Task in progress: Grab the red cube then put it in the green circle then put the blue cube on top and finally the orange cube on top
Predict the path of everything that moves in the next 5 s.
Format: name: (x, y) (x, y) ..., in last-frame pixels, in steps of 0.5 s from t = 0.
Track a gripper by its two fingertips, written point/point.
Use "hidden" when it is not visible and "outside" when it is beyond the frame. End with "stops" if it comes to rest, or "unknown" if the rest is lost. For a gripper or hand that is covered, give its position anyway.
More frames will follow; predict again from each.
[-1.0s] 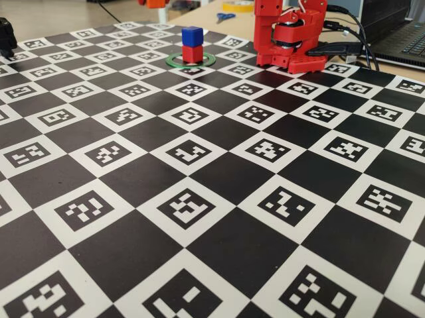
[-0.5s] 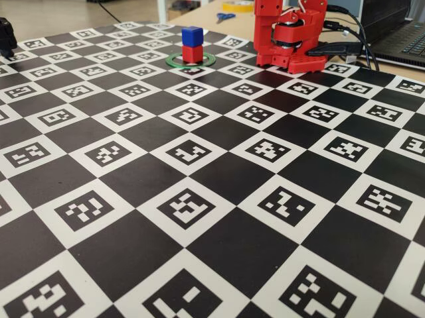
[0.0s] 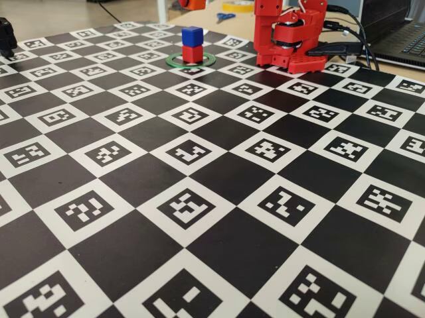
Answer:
orange cube: (195, 2) (194, 7) (193, 13) (191, 18) (194, 19) stops
red gripper: (184, 7)/(202, 5) (183, 13)/(201, 11) (181, 19)/(199, 16) (180, 25)/(198, 22) (182, 26)/(200, 22) (175, 24)/(202, 23) (163, 21)/(203, 23) outside outside outside outside

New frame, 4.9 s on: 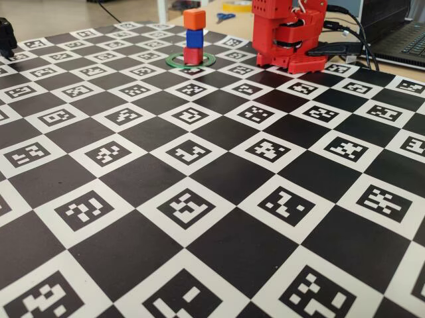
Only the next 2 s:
red gripper: outside (229, 40)/(232, 41) (234, 59)/(238, 59) (234, 75)/(239, 74) (229, 79)/(234, 79)

